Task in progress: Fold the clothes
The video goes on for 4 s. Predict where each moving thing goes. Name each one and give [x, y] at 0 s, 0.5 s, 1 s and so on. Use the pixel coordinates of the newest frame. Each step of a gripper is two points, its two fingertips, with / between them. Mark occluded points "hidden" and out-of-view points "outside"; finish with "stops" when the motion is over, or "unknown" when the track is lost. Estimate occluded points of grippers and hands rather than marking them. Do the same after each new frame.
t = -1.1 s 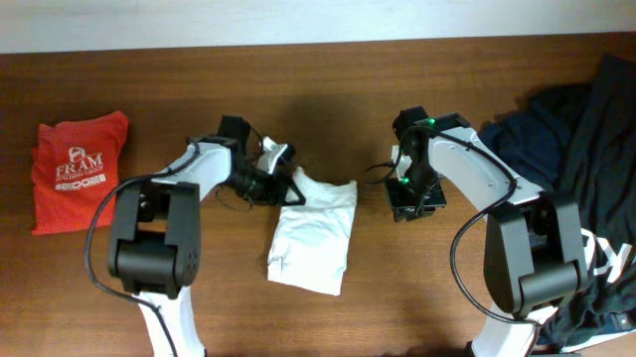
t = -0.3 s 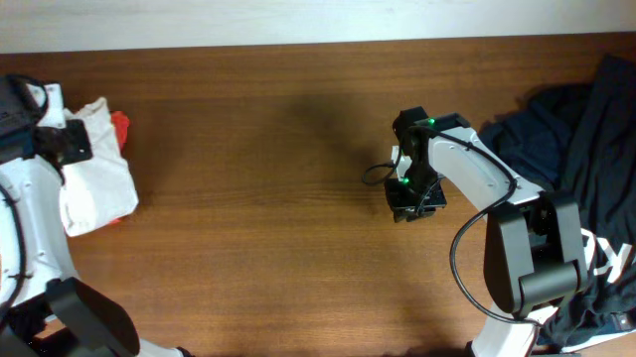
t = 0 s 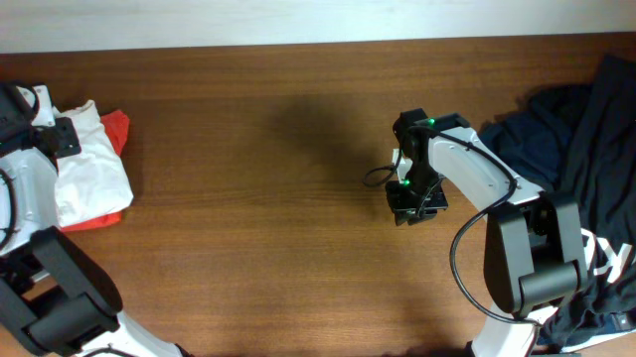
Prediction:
folded white shirt: [84, 166] [77, 168] [71, 168] stops
robot's left gripper: [51, 138]/[53, 137] [182, 123]/[229, 127] [159, 209]/[218, 210] [155, 245]/[216, 249] [156, 246]/[216, 250] [156, 246]/[216, 250] [165, 246]/[221, 249] [169, 225]/[224, 228] [169, 225]/[224, 228]
robot's right gripper: [397, 224]/[408, 224] [397, 210]/[427, 213] [435, 215]/[483, 216] [451, 233]/[505, 231] [451, 213]/[504, 207] [446, 218]/[498, 212] stops

